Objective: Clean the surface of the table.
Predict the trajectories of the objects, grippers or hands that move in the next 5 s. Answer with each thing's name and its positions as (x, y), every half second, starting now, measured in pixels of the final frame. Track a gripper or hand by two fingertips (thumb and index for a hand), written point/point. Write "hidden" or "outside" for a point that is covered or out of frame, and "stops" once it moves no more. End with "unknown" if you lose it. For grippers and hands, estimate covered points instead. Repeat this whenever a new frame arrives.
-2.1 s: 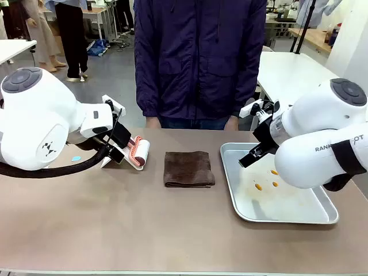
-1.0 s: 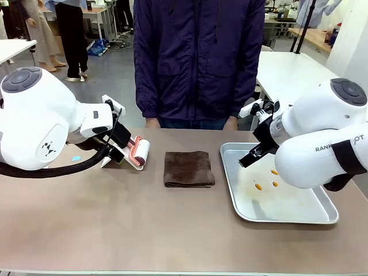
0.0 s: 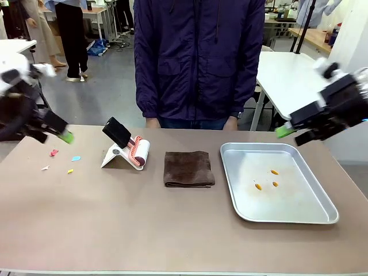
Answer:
robot's left gripper: (67, 140)/(43, 140) outside outside outside outside outside (50, 78)/(42, 98) (82, 102)/(68, 117) (96, 114)/(82, 127) (104, 122)/(90, 134) (103, 120)/(88, 132)
robot's right gripper: (300, 143)/(283, 132) outside outside outside outside outside/(363, 119) (294, 130)/(278, 117) (227, 139)/(205, 124) (209, 163)/(184, 156) (215, 162)/(190, 157) (213, 164)/(188, 158)

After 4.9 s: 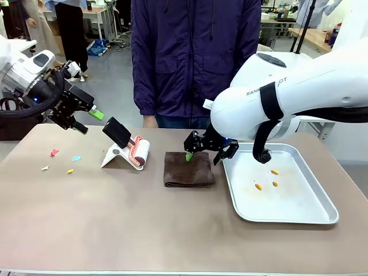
robot's left gripper: (102, 120)/(88, 132) (108, 119)/(93, 131) (119, 123)/(104, 134) (125, 127)/(108, 138) (124, 127)/(106, 139) (124, 128)/(106, 141) (124, 128)/(106, 140) (121, 131)/(111, 138) (120, 131)/(112, 136) stops
robot's right gripper: (213, 164)/(188, 158) (216, 162)/(191, 158) (213, 160)/(189, 157) (208, 162)/(184, 161) (209, 163)/(184, 162) (218, 165)/(193, 165) (217, 167)/(192, 167) (210, 168)/(197, 169) (206, 169)/(195, 169) (202, 169)/(199, 169) (202, 169)/(198, 168)

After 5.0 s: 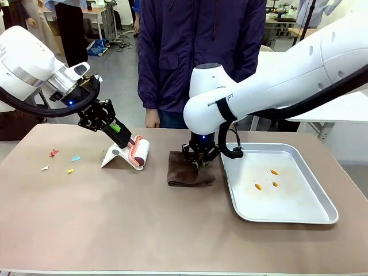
pink lint roller with black handle: (128, 142) (129, 133) (129, 125) (108, 115) (76, 114) (20, 125) (2, 132) stops
brown folded towel: (190, 169) (181, 168) (174, 170) (179, 169) (212, 176) (276, 154) (328, 155) (346, 156) stops
hand on the left: (158, 126)/(154, 131) (160, 127)/(156, 132) (162, 126)/(157, 132) (163, 127)/(158, 132) (162, 128)/(158, 133) (162, 128)/(157, 133) (159, 130)/(154, 136) (157, 132)/(151, 138) (155, 133)/(149, 139) (150, 132)/(144, 138) (130, 124)/(120, 131)
robot's left gripper: (119, 132)/(115, 135) (119, 124)/(115, 127) (117, 116)/(114, 121) (92, 107)/(91, 113) (57, 106)/(57, 112) outside outside stops
robot's right gripper: (202, 169)/(198, 168) (192, 167)/(189, 166) (183, 164)/(181, 163) (179, 159)/(178, 156) (212, 163)/(212, 159) (278, 142)/(279, 139) (344, 143)/(346, 139) (354, 146)/(357, 142) stops

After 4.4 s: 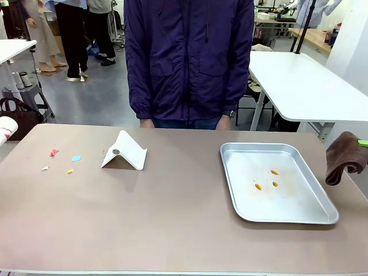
pink lint roller with black handle: (1, 129) (1, 129) (1, 129) (1, 131) (2, 138) (2, 148) (8, 159) (11, 163) (14, 163) (24, 161) (38, 158)
hand on the left: (154, 134)/(148, 140) (134, 125)/(125, 133) (114, 117)/(101, 126) (98, 110)/(82, 120) (100, 111)/(85, 121) (102, 111)/(86, 121) (103, 112)/(88, 121) (102, 113)/(87, 122) (101, 113)/(86, 123) (116, 114)/(106, 124) (148, 131)/(141, 136)
robot's left gripper: outside outside outside outside outside outside outside outside outside outside (20, 152)/(17, 157)

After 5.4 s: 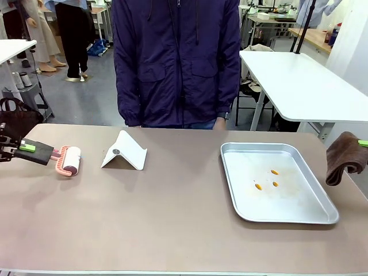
pink lint roller with black handle: (48, 157) (61, 154) (37, 138) (12, 122) hidden hidden hidden hidden (5, 139) (13, 145) (17, 145)
white paper scrap: hidden hidden hidden (20, 115) hidden hidden hidden hidden (27, 142) (38, 150) (43, 149)
hand on the left: (142, 137)/(136, 143) outside outside (151, 133)/(145, 139) (155, 133)/(149, 138) (161, 132)/(155, 138) stops
hand on the right: (213, 133)/(218, 139) (213, 135)/(218, 141) (213, 134)/(218, 140) (213, 133)/(218, 138) (217, 133)/(222, 139) (223, 134)/(228, 140) (224, 134)/(230, 140) (223, 133)/(229, 139) stops
robot's left gripper: (33, 151)/(31, 156) (47, 146)/(44, 150) (35, 133)/(32, 138) outside outside outside outside outside outside outside outside

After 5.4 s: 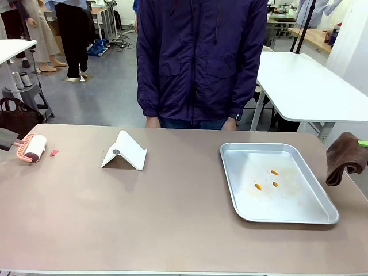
pink lint roller with black handle: (18, 144) (29, 144) (41, 143) (47, 135) (43, 122) (9, 104) hidden hidden hidden hidden hidden
red paper scrap: (54, 153) hidden (74, 143) (75, 135) (69, 122) (24, 100) hidden hidden hidden hidden hidden
robot's left gripper: outside (6, 136)/(4, 141) (25, 138)/(23, 142) (40, 139)/(39, 143) (26, 115)/(26, 120) outside outside outside stops

